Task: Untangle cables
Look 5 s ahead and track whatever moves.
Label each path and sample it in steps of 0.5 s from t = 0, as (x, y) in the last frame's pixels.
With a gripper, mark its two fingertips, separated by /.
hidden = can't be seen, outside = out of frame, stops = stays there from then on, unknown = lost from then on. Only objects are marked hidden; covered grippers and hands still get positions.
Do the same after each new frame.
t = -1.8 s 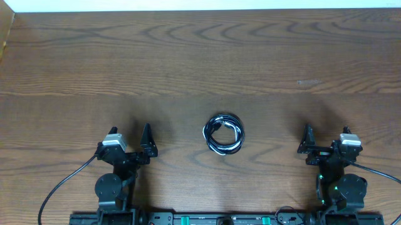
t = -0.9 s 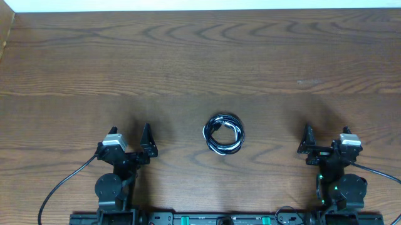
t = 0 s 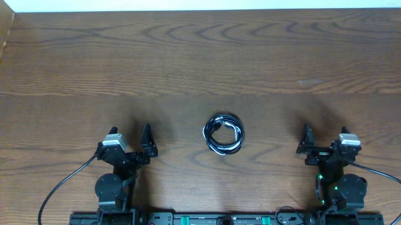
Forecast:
black cable: (224, 134) (224, 134) (224, 134) (224, 134) (224, 134) (224, 134) (224, 134) (225, 134) (225, 129) (226, 119) (217, 130)
white cable: (222, 136) (222, 136) (222, 136) (222, 136) (222, 136) (222, 136) (222, 136) (223, 135) (222, 131) (219, 122) (214, 133)
robot's left gripper: (116, 128)/(147, 126) (130, 125)/(159, 127) (148, 101)/(174, 100) (181, 138)/(205, 140) (191, 131)/(214, 139) (195, 126)/(214, 129) (199, 133)/(216, 135) (207, 138)/(209, 139) (218, 123)/(220, 123) (222, 109)/(227, 111) (193, 120)/(214, 126)
robot's right gripper: (306, 125)/(341, 128) (296, 119)/(329, 114) (270, 96)/(296, 96) (242, 116)/(267, 114) (249, 117)/(276, 113) (250, 118)/(277, 113) (250, 118)/(278, 113) (250, 118)/(278, 113) (250, 117)/(277, 112) (250, 118)/(277, 113) (240, 122)/(266, 114)

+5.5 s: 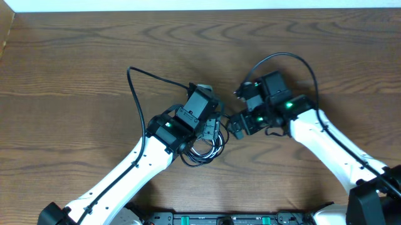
black cable: (207, 142) (225, 125) (243, 107) (261, 89) (260, 110) (260, 110) (260, 111) (259, 111) (253, 109) stops
white cable: (207, 143) (223, 126) (240, 108) (256, 91) (256, 94) (255, 95) (255, 96) (254, 96) (251, 97) (249, 101) (249, 101)
robot's right gripper: (225, 128)/(248, 115) (229, 127)/(229, 127) (265, 54)/(265, 54) (299, 54)/(299, 54) (270, 74)/(306, 72) (264, 86)/(265, 86) (256, 97)/(265, 94) (263, 102)/(263, 102) (275, 24)/(275, 24) (314, 3)/(315, 3) (257, 68)/(270, 65)

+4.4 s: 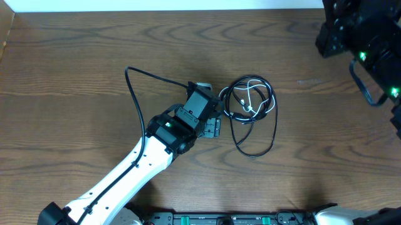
black cable: (251, 110) (251, 110) (251, 110) (251, 110) (250, 109) (251, 100) (251, 90) (253, 99) (253, 98) (252, 97) (250, 96)
white cable: (249, 101) (249, 101) (249, 101) (249, 101) (250, 103) (251, 96) (252, 86) (259, 87) (257, 86) (254, 86) (248, 87)
robot's left gripper: (193, 114)/(217, 118) (193, 110)/(219, 116) (202, 99)/(224, 115) (206, 106)/(222, 119) (205, 109)/(223, 116) (204, 110)/(223, 116) (210, 101)/(234, 111) (228, 89)/(247, 103) (235, 97)/(250, 107) (242, 107)/(244, 108) (216, 85)/(221, 87)
robot's right gripper: outside (260, 61)/(271, 58) (239, 85)/(257, 83) (234, 96)/(250, 95) (244, 99)/(244, 99) (255, 50)/(255, 50) (265, 56)/(265, 56) (253, 63)/(282, 57) (272, 68)/(313, 60) (273, 68)/(314, 60) (270, 70)/(310, 62)

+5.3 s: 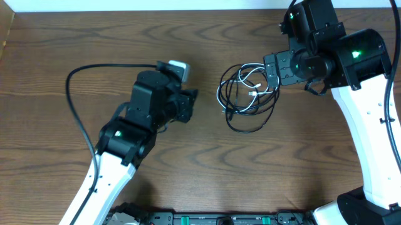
black cable: (249, 96) (249, 96) (249, 96) (249, 96) (249, 96) (248, 97) (246, 100) stops
robot's left gripper: (181, 86)/(196, 91) (172, 101)/(185, 104) (171, 107)/(185, 111) (181, 111)/(194, 114) (187, 112)/(200, 116) (190, 113)/(203, 118) stops
robot's right gripper: (269, 71)/(309, 62) (256, 64)/(292, 59) (245, 75)/(272, 62) (236, 85)/(259, 72) (234, 93)/(253, 83) (238, 91)/(252, 84) (247, 87)/(247, 87) (273, 54)/(273, 54) (259, 88)/(289, 75) (252, 120)/(281, 117) (246, 117)/(266, 103)

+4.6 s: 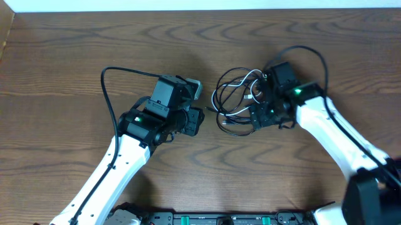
white cable: (245, 94) (245, 94) (245, 95) (245, 96) (243, 97) (242, 96) (245, 95) (251, 95) (253, 102) (253, 109) (253, 109)
robot's right gripper: (251, 120)/(274, 114) (246, 114)/(264, 100) (246, 107)/(258, 98) (240, 106)/(250, 98) (238, 108)/(245, 102) (238, 111)/(245, 105) (244, 114)/(244, 114) (251, 95)/(251, 95) (272, 21)/(272, 21) (244, 78)/(270, 62) (232, 104)/(258, 96)

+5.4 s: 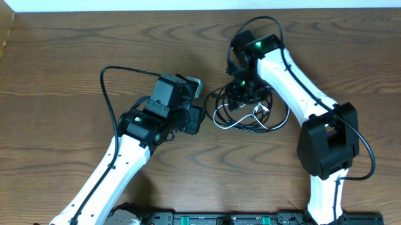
black cable: (246, 105) (246, 105) (246, 105) (246, 105) (245, 105) (245, 107) (245, 109) (241, 101) stops
white cable: (253, 109) (253, 112) (253, 112) (252, 115) (251, 113) (248, 113) (248, 115) (244, 90) (244, 68) (249, 61) (246, 64)
robot's left gripper: (192, 110)/(205, 114) (191, 111)/(204, 116) (191, 111)/(204, 116) (191, 112)/(204, 116) (191, 112)/(204, 116) (191, 112)/(204, 116) (191, 112)/(204, 116) (191, 112)/(204, 116) (195, 109)/(207, 114) (220, 87)/(230, 100) (232, 78)/(233, 79)
robot's right gripper: (230, 109)/(247, 105) (229, 115)/(246, 113) (227, 110)/(245, 111) (232, 118)/(258, 116) (243, 128)/(271, 117) (231, 117)/(248, 105) (238, 120)/(238, 120) (237, 82)/(237, 82) (241, 29)/(241, 29) (244, 33)/(244, 33) (249, 46)/(249, 46)

